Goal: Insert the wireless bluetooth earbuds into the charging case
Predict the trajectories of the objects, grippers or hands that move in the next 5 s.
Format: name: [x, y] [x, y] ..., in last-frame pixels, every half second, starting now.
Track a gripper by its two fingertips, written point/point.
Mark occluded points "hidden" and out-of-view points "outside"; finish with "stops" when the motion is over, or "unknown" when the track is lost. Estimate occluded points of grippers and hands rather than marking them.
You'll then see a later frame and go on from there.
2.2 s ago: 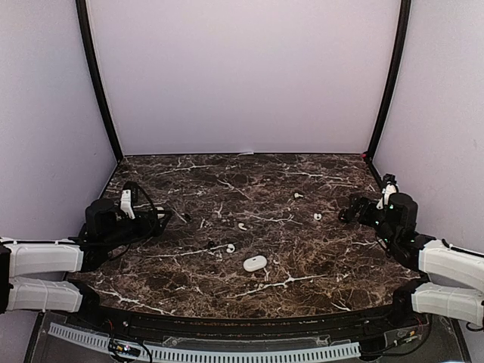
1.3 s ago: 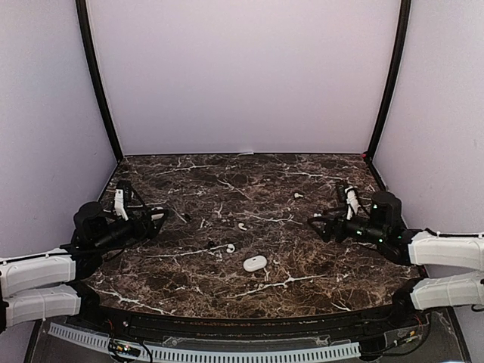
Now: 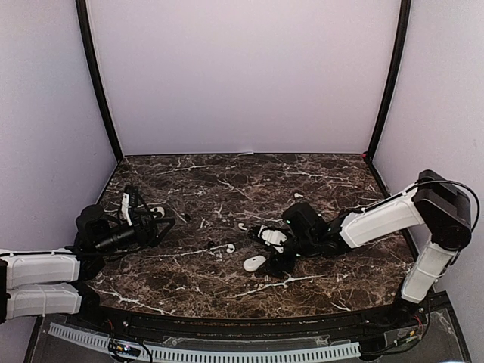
white oval charging case: [255, 263] [254, 263] [254, 263] [254, 266] [254, 266] [254, 265] [256, 259] [249, 256] [244, 260] stops
robot's left gripper: [161, 214]/[174, 221] [161, 214]/[174, 221] [161, 214]/[174, 222] [161, 214]/[174, 222] [161, 215]/[174, 222] [162, 215]/[174, 223] [169, 222]/[179, 230] [202, 232]/[207, 241] [224, 249]/[226, 253] [229, 255]/[233, 258] [219, 250]/[225, 250]
robot's right gripper: [258, 272]/[265, 250] [254, 273]/[259, 253] [253, 278]/[257, 258] [259, 282]/[263, 264] [256, 277]/[260, 261] [255, 274]/[259, 262] [258, 268]/[261, 257] [253, 263]/[257, 250] [241, 267]/[244, 252] [242, 269]/[245, 255] [239, 265]/[242, 250]

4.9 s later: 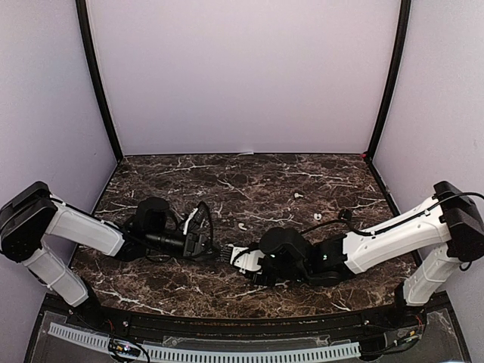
white oval charging case: [241, 260] [241, 257] [241, 257] [239, 257] [235, 247] [233, 224] [227, 210] [210, 206] [211, 223] [215, 239] [220, 243]
robot's left gripper: [219, 252]/[225, 253] [228, 257]/[230, 257] [230, 256]/[231, 256] [231, 256]/[232, 256] [231, 247]/[232, 247] [229, 219]/[228, 219] [224, 207]/[223, 209] [205, 204]/[206, 212] [208, 220]/[209, 231] [210, 241]/[210, 248] [216, 242]/[216, 246]
robot's right gripper: [239, 266]/[242, 252] [238, 263]/[241, 249] [236, 263]/[239, 249] [235, 268]/[238, 249] [239, 272]/[250, 239] [252, 228]/[261, 214] [248, 213]/[257, 208] [256, 201]/[266, 202] [245, 220]/[253, 226] [238, 232]/[243, 240] [231, 236]/[236, 246]

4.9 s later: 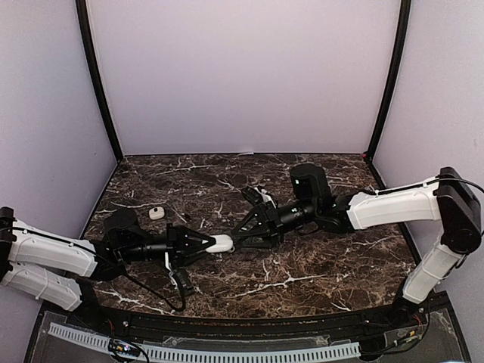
white oval charging case: [219, 244] [222, 242] [228, 236] [235, 231] [253, 215] [267, 202] [266, 198] [253, 208] [248, 213] [246, 217] [245, 219]
robot's left gripper: [215, 242]/[215, 247] [218, 241]/[218, 245] [219, 238]/[219, 243] [209, 236]/[213, 258] [184, 206]/[203, 248] [190, 210]/[201, 225] [214, 225]/[216, 234] [237, 216]/[235, 226] [240, 217]/[237, 227] [239, 213]/[237, 223] [238, 214]/[237, 220]
robot's right gripper: [233, 236]/[238, 245] [228, 236]/[231, 245] [228, 238]/[229, 243] [237, 233]/[239, 237] [259, 213]/[262, 214] [274, 203]/[278, 200] [272, 201]/[275, 197] [257, 216]/[259, 211] [253, 219]/[255, 214] [251, 224]/[252, 219] [250, 225]/[251, 220]

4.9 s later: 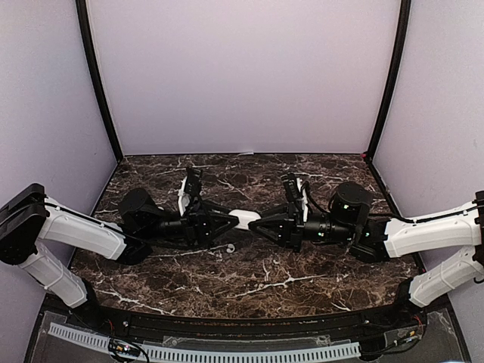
white oval charging case: [245, 219] [244, 219] [244, 217] [243, 216] [243, 220] [243, 226] [233, 228] [220, 229] [211, 240] [203, 254] [201, 257]
robot's left gripper: [238, 214]/[237, 221] [238, 214]/[236, 223] [238, 215]/[236, 226] [240, 219]/[238, 227] [241, 223]/[240, 227] [240, 229]/[239, 234] [235, 234]/[234, 240] [217, 233]/[216, 238] [202, 245]/[202, 250] [198, 258]/[197, 264] [198, 260]/[196, 266]
robot's right gripper: [250, 225]/[251, 220] [250, 226]/[251, 220] [249, 224]/[250, 219] [248, 224]/[250, 219] [248, 226]/[251, 213] [247, 219]/[252, 208] [254, 209]/[262, 200] [281, 201]/[291, 196] [311, 210]/[321, 209] [315, 226]/[325, 225] [320, 221]/[329, 219]

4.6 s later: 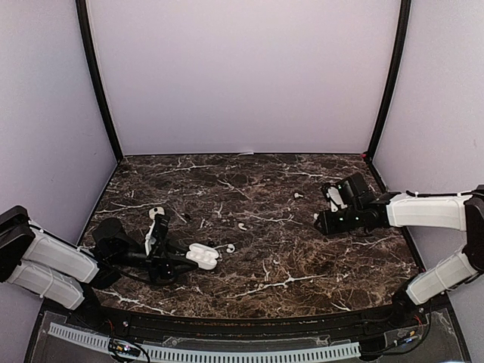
white earbud: [318, 216] hidden hidden hidden [316, 216] [310, 219] [309, 220] hidden hidden hidden hidden
robot's right gripper: [316, 225]/[326, 223] [320, 221]/[328, 218] [318, 219]/[322, 217] [324, 211]/[327, 210] [320, 212]/[323, 211] [314, 217]/[318, 216] [316, 223]/[320, 222] [305, 225]/[310, 222] [301, 223]/[308, 220] stops

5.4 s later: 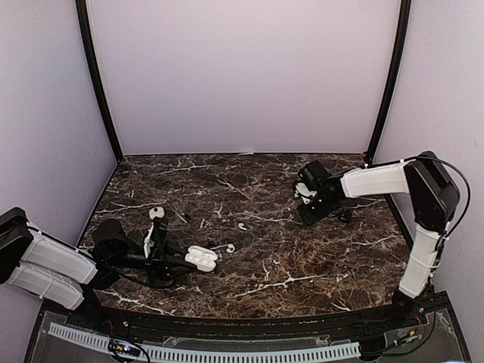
white earbud: hidden hidden hidden hidden hidden hidden [287, 206] [251, 237] [239, 250] [228, 263] [224, 263]
robot's right gripper: [304, 219]/[310, 216] [306, 218]/[311, 215] [309, 216]/[311, 215] [309, 215]/[313, 213] [310, 214]/[313, 213] [313, 212]/[313, 212] [292, 202]/[292, 202] [255, 234]/[255, 234] [238, 263]/[238, 262] [226, 267]/[226, 267] [226, 264]/[226, 264]

